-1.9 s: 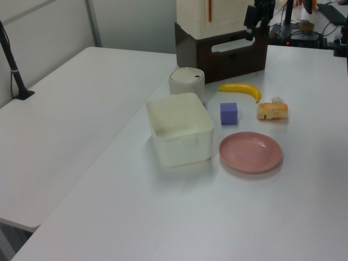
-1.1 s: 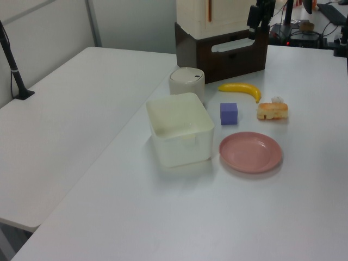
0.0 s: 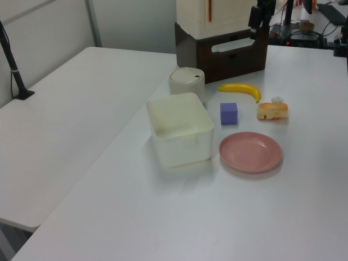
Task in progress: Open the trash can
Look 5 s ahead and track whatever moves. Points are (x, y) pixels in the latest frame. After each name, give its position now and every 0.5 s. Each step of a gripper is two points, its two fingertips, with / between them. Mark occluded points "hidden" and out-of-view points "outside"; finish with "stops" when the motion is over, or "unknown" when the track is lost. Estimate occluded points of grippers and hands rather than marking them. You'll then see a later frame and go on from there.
gripper: (264, 30)/(253, 38) (264, 30)/(254, 39) (264, 32)/(254, 41) (264, 32)/(255, 41) (263, 38)/(256, 47) (241, 61)/(240, 62) (220, 70)/(220, 70) (208, 69)/(208, 69) (198, 69)/(198, 70) (200, 68)/(200, 68) (199, 72)/(199, 72)

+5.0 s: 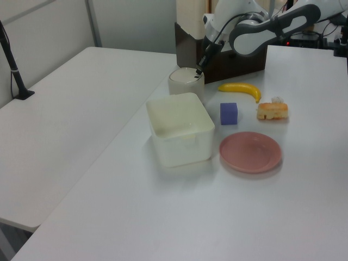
gripper: (199, 72)/(199, 72) (196, 74)/(196, 74) (190, 73)/(190, 73) (191, 75)/(191, 75) (190, 75)/(190, 75) (190, 72)/(190, 73) (194, 60)/(191, 61) (205, 33)/(202, 34) (248, 26)/(244, 29) (279, 7)/(275, 16) (279, 18)/(274, 27)

